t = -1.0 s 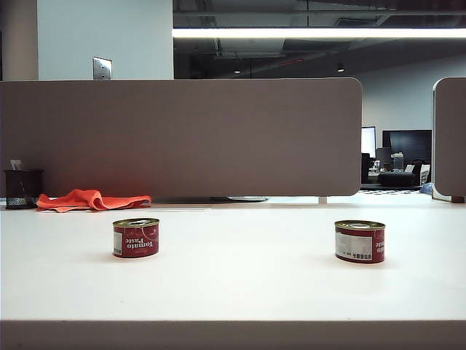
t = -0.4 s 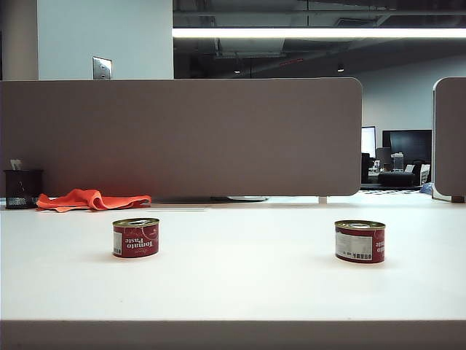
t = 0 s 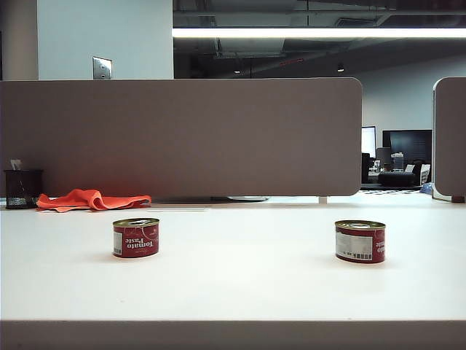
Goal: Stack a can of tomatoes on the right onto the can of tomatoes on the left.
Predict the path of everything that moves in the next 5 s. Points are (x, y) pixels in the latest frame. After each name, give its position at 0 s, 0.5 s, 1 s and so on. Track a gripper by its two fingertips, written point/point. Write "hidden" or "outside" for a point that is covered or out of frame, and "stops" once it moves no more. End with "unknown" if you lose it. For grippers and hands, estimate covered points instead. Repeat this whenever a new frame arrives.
red tomato paste can: (360, 241) (360, 241) (360, 241) (360, 241) (360, 241) (360, 241) (360, 241) (360, 241) (360, 241) (362, 240) (242, 136)
robot's right gripper: outside outside outside (414, 1)/(414, 1) (372, 70)/(383, 70) (328, 126)/(382, 134) (329, 195)/(385, 199) (331, 221)/(389, 223) (335, 237)/(389, 237) (341, 236)/(379, 237) (235, 110)/(267, 118)

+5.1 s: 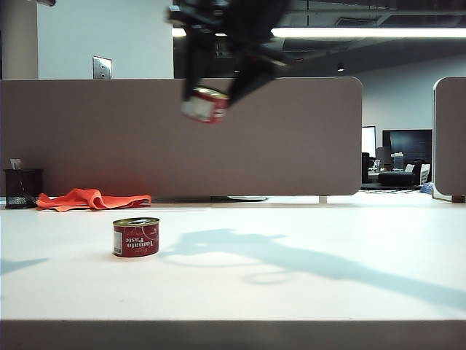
red tomato paste can: (205, 104) (155, 182) (138, 195) (135, 208) stops
robot's right gripper: (185, 96)/(219, 105) (132, 183)/(170, 183) (116, 188)/(156, 189) (104, 189)/(155, 191) (221, 29)/(228, 31) outside outside outside outside outside outside

